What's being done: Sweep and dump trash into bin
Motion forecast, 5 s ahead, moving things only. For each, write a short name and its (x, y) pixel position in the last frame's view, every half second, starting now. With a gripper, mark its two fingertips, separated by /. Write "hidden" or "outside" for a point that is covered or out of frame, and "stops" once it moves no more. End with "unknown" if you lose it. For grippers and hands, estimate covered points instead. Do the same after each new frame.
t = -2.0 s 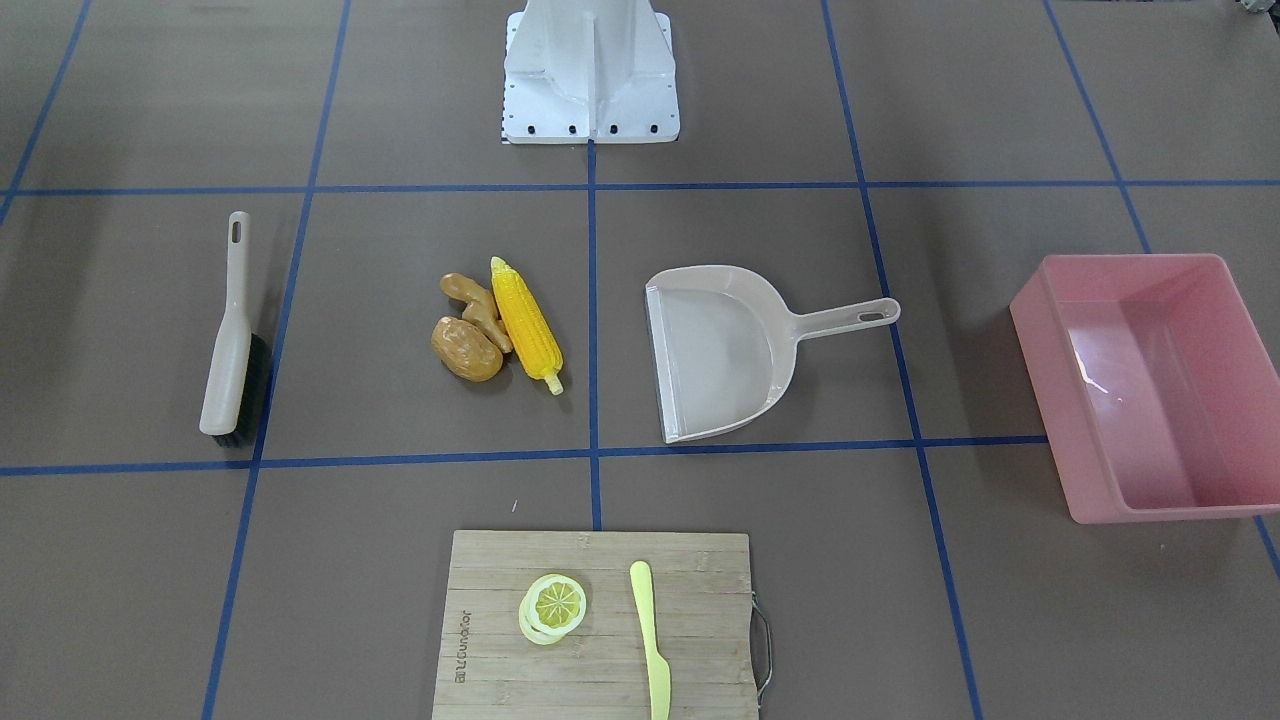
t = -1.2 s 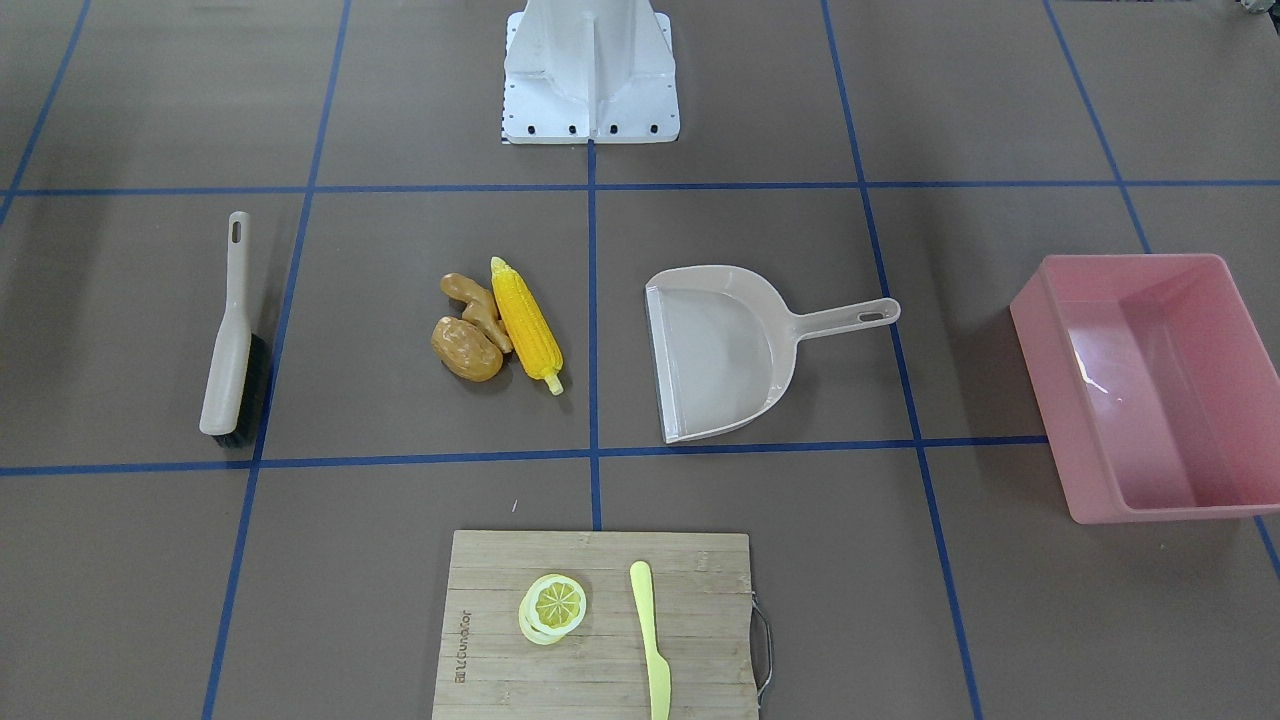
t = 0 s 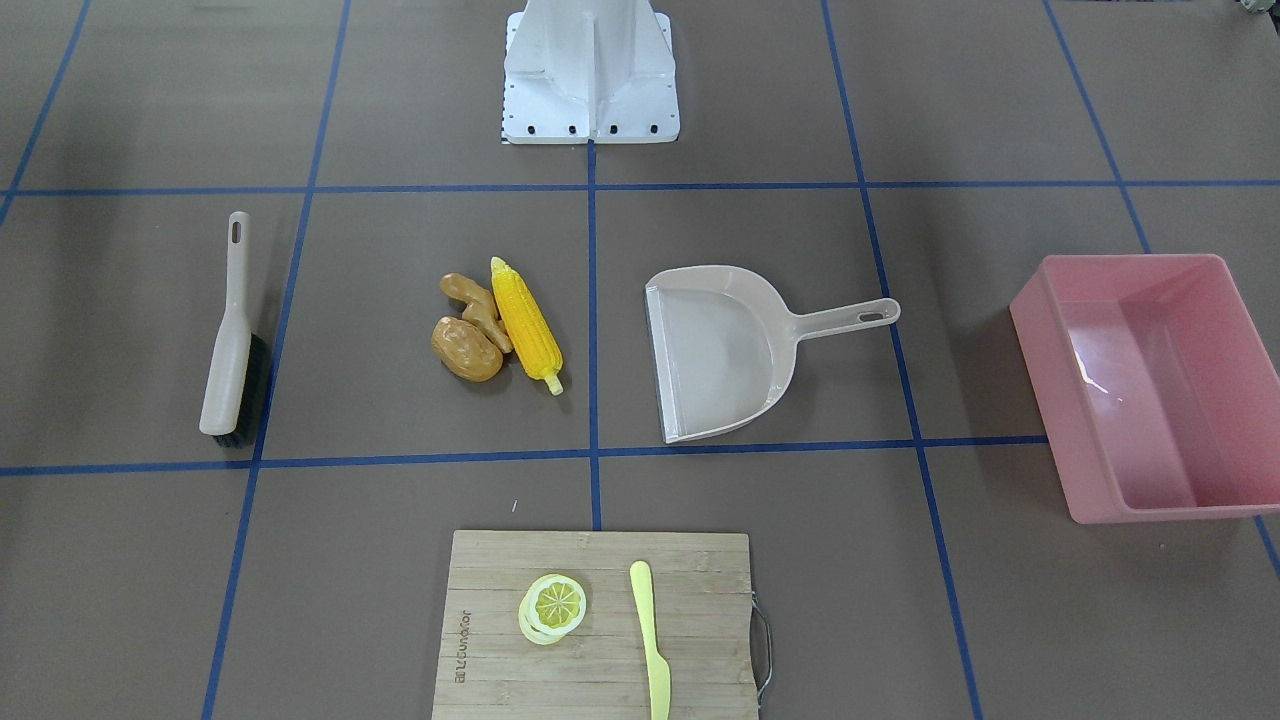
white brush with black bristles: (234, 350) (234, 350) (234, 350) (233, 350) (231, 350) (228, 350) (194, 350) (153, 350) (112, 350) (134, 355) (196, 340)
robot's left gripper: outside outside outside outside/(1192, 226) (1074, 237)/(988, 197) (962, 255)/(901, 200) (885, 302)/(856, 241) (861, 319)/(843, 258) (838, 347)/(822, 286) (828, 365)/(812, 303) (844, 353)/(827, 293)
robot's right gripper: outside (125, 242)/(45, 242) (255, 246)/(180, 248) (278, 251)/(204, 253) (272, 255)/(215, 257) (256, 257)/(235, 258) (236, 264)/(214, 265) (204, 253)/(181, 255) (152, 241)/(129, 244) (167, 248)/(145, 252) (248, 214)/(228, 218)

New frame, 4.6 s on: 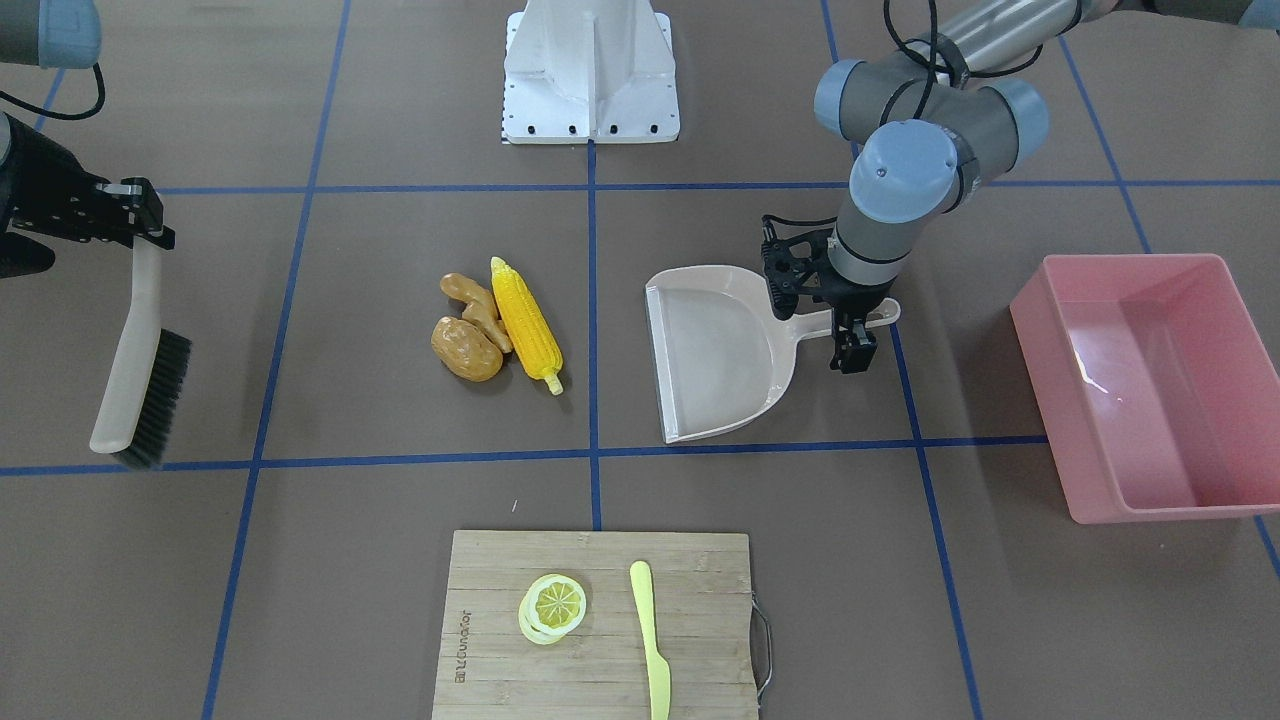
white brush with black bristles: (142, 356) (213, 335) (281, 315) (313, 309) (345, 303) (375, 298) (385, 297) (395, 297) (408, 296) (440, 292) (472, 287)
white dustpan: (732, 348) (732, 348) (729, 347) (703, 341) (676, 335) (651, 329) (646, 321) (641, 313) (636, 307) (632, 312) (629, 317)
yellow corn cob: (526, 324) (526, 324) (526, 324) (526, 324) (526, 324) (526, 324) (526, 324) (526, 324) (528, 323) (543, 318) (559, 313)
brown potato: (466, 350) (466, 350) (466, 350) (466, 350) (466, 350) (466, 350) (467, 350) (467, 350) (471, 351) (495, 356) (519, 361)
tan ginger root: (476, 310) (476, 310) (476, 310) (476, 310) (476, 310) (476, 310) (476, 310) (476, 310) (478, 309) (494, 302) (510, 294)
robot's left gripper: (832, 363)/(816, 302) (846, 351)/(830, 291) (850, 341)/(838, 298) (845, 320)/(845, 319) (827, 325)/(827, 325) (766, 309)/(765, 308) (737, 291)/(737, 290) (736, 289)/(736, 288) (747, 286)/(747, 285) (741, 289)/(740, 288) (736, 290)/(736, 290)
robot's right gripper: (181, 244)/(160, 247) (264, 209)/(244, 213) (299, 196)/(280, 201) (341, 198)/(323, 203) (376, 200)/(359, 205) (389, 196)/(373, 200) (405, 184)/(389, 188) (414, 186)/(398, 190) (413, 196)/(397, 201) (423, 194)/(408, 201) (458, 195)/(442, 203)

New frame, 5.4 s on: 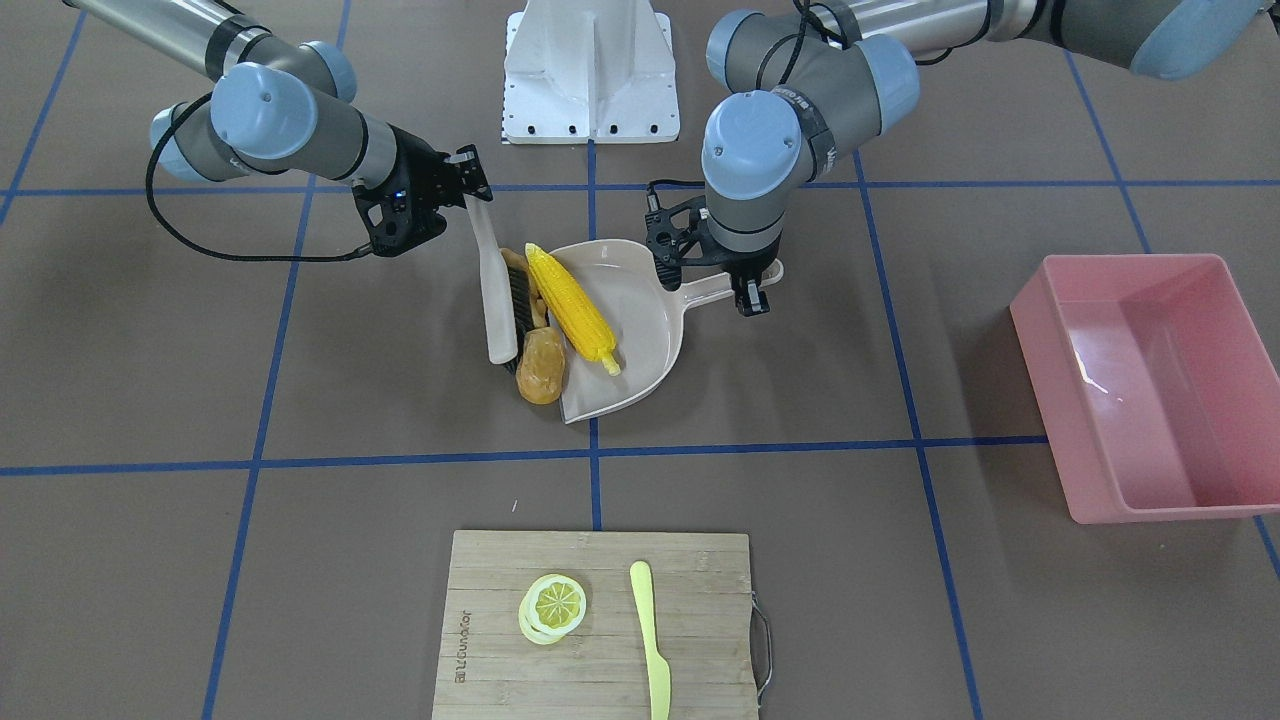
white brush with black bristles: (500, 284) (540, 280) (511, 268) (475, 254) (439, 241) (456, 203) (475, 201) (494, 208) (514, 215) (534, 222) (555, 230)
white dustpan: (626, 322) (626, 322) (624, 318) (622, 314) (620, 310) (612, 302) stops
yellow corn cob: (572, 308) (605, 301) (601, 302) (594, 305) (587, 308) (579, 296) (580, 292) (583, 291) (590, 291) (599, 293) (609, 295)
brown potato: (540, 366) (582, 379) (584, 378) (582, 375) (580, 372) (568, 358) (567, 356) (568, 356) (571, 356) stops
tan ginger root: (524, 288) (520, 283) (519, 283) (517, 283) (516, 284) (513, 284) (517, 289) (522, 296) (529, 305) (536, 315) (544, 325)
robot's right gripper: (495, 196)/(480, 203) (538, 193)/(523, 201) (553, 184)/(537, 191) (516, 175)/(500, 182) (459, 141)/(443, 145) (480, 107)/(464, 108) (494, 102)/(478, 102) (522, 112)/(507, 113) (547, 120)/(531, 121) (573, 134)/(557, 136) (591, 137)/(575, 139)

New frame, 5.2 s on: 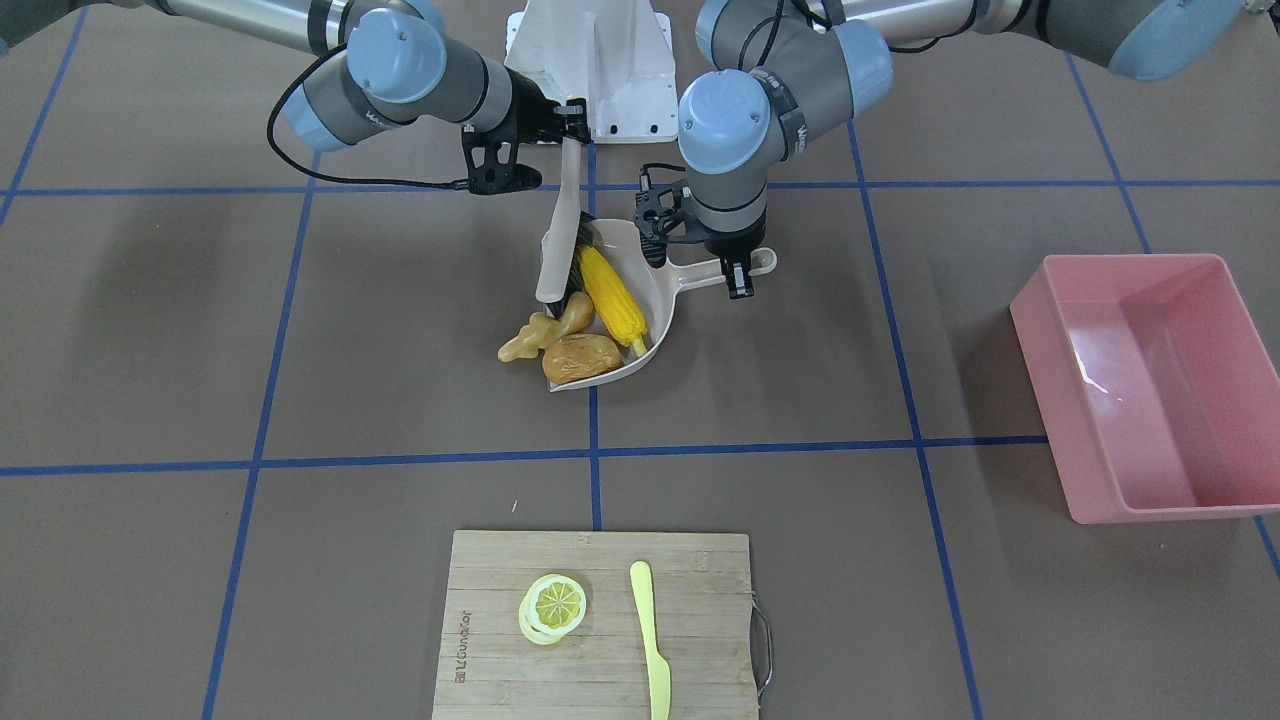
white brush with black bristles: (562, 232) (544, 238) (525, 243) (477, 273) (454, 289) (461, 290) (459, 302) (475, 311) (509, 309) (542, 296) (536, 294)
brown potato: (580, 358) (583, 359) (585, 360) (587, 361) (588, 363) (588, 364) (588, 364) (588, 364) (593, 362) stops
tan ginger root: (546, 328) (541, 330) (535, 332) (535, 333) (537, 335) (538, 336) (538, 337) (546, 337) (561, 329) (574, 312) (569, 310)
robot's right gripper: (593, 137)/(577, 140) (581, 138)/(564, 140) (564, 138)/(547, 139) (525, 155)/(508, 155) (479, 193)/(462, 195) (470, 180)/(454, 186) (452, 201)/(437, 206) (484, 220)/(468, 226) (518, 212)/(502, 218) (552, 199)/(536, 204) (567, 190)/(551, 196)

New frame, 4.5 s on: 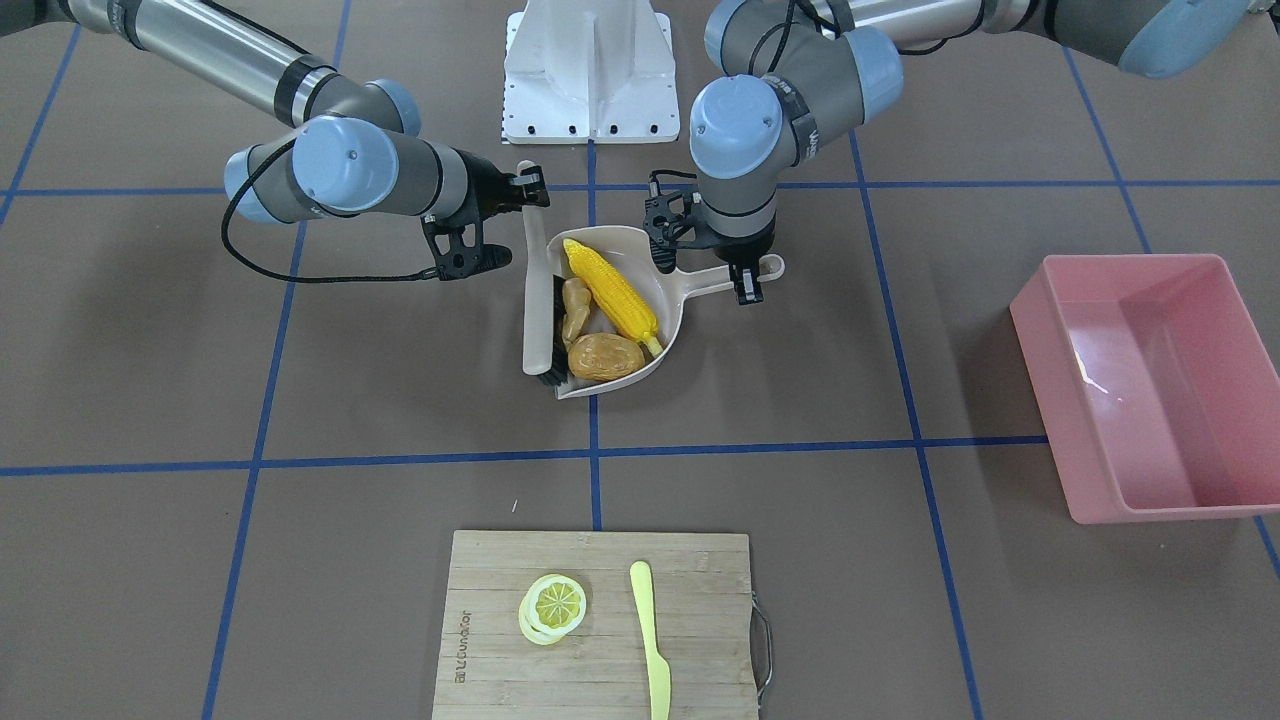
white brush with black bristles: (542, 296) (536, 294) (530, 292) (523, 291) (513, 293) (503, 295) (494, 296) (473, 294) (428, 316) (341, 362) (255, 392)
white dustpan: (626, 306) (625, 310) (625, 313) (623, 320) (617, 333) (616, 345) (622, 352) (626, 333) (628, 332) (645, 335) (729, 348)
yellow corn cob: (612, 294) (611, 298) (609, 303) (606, 310) (599, 323) (595, 334) (598, 340) (607, 321) (605, 318) (629, 316) (712, 330)
brown potato: (606, 358) (602, 362) (597, 367) (592, 374) (586, 389) (585, 401) (592, 408) (603, 387) (607, 386) (658, 388) (771, 400)
tan ginger root: (574, 312) (570, 310) (565, 308) (559, 310) (550, 323) (544, 336) (544, 346) (553, 325) (552, 322) (578, 325) (670, 348)
robot's left gripper: (737, 285)/(737, 285) (739, 285)/(739, 285) (737, 289)/(737, 289) (735, 296)/(735, 295) (726, 305)/(726, 304) (724, 316)/(724, 315) (732, 319)/(732, 318) (743, 305)/(743, 304) (743, 304)/(743, 303) (758, 296)/(757, 296) (798, 283)/(797, 283)
robot's right gripper: (552, 200)/(536, 205) (567, 191)/(551, 196) (561, 191)/(544, 196) (536, 192)/(519, 196) (530, 192)/(513, 196) (525, 194)/(508, 198) (517, 189)/(500, 193) (498, 186)/(481, 189) (466, 204)/(449, 206) (399, 245)/(382, 246) (319, 291)/(302, 295)

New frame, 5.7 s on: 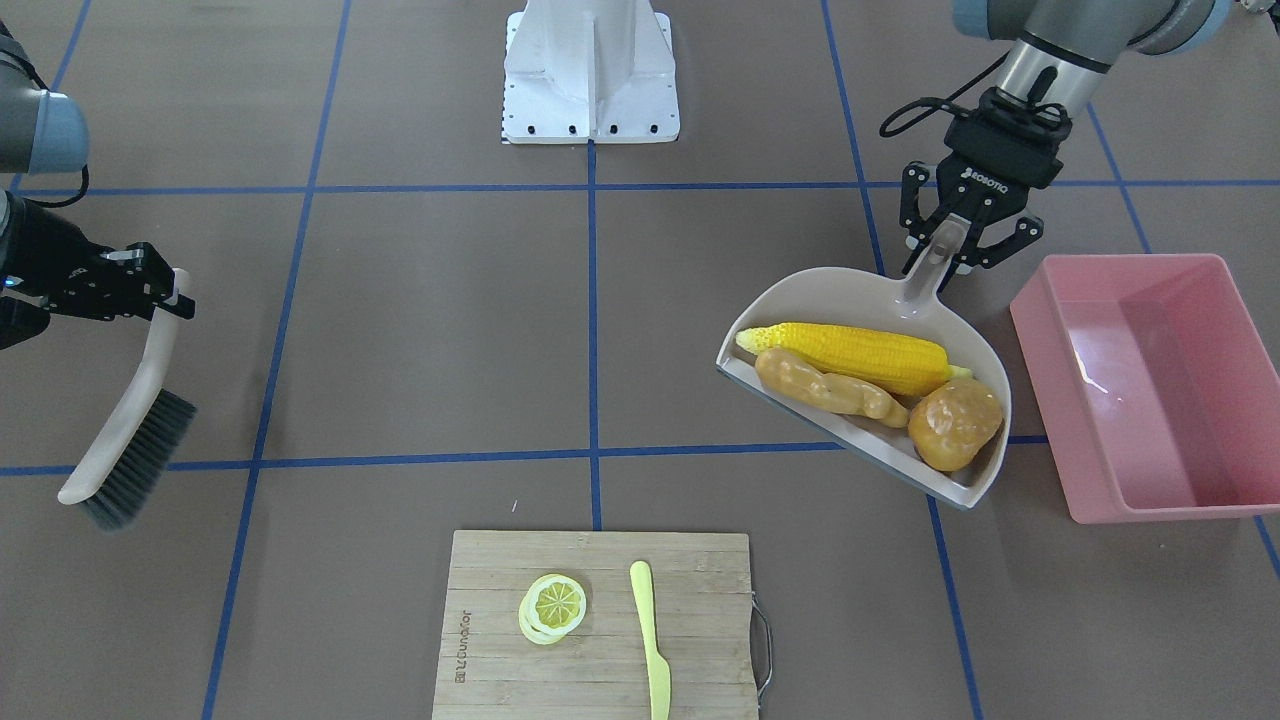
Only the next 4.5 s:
white brush with black bristles: (136, 426) (111, 405) (98, 390) (103, 383) (111, 379) (122, 377) (133, 375) (141, 371) stops
white dustpan: (878, 370) (1010, 348) (1118, 319) (1182, 278) (1205, 246) (1183, 224) (1160, 202) (1142, 191) (1131, 185) (1158, 194)
yellow corn cob: (856, 356) (980, 338) (1087, 313) (1167, 279) (1198, 251) (1171, 232) (1145, 213) (1127, 203) (1117, 197) (1142, 206)
brown potato: (956, 424) (1093, 392) (1180, 372) hidden hidden hidden (1210, 220) (1197, 215) (1185, 211) (1215, 217)
tan ginger root: (828, 388) (966, 378) (1086, 360) (1173, 326) (1207, 299) (1178, 281) (1149, 263) (1127, 253) (1113, 247) (1141, 256)
robot's left gripper: (919, 282)/(918, 281) (1009, 265)/(1008, 265) (1074, 216)/(1073, 216) (1131, 175)/(1130, 175) (1159, 132)/(1158, 132) (1151, 106)/(1151, 106) (1117, 83)/(1117, 83) (1100, 71)/(1099, 71) (1104, 66)/(1103, 66) (1122, 75)/(1121, 75)
robot's right gripper: (204, 314)/(186, 321) (169, 300)/(149, 305) (132, 274)/(109, 278) (138, 258)/(114, 261) (138, 270)/(114, 272) (143, 269)/(120, 270) (161, 270)/(138, 271) (180, 270)/(159, 270) stops

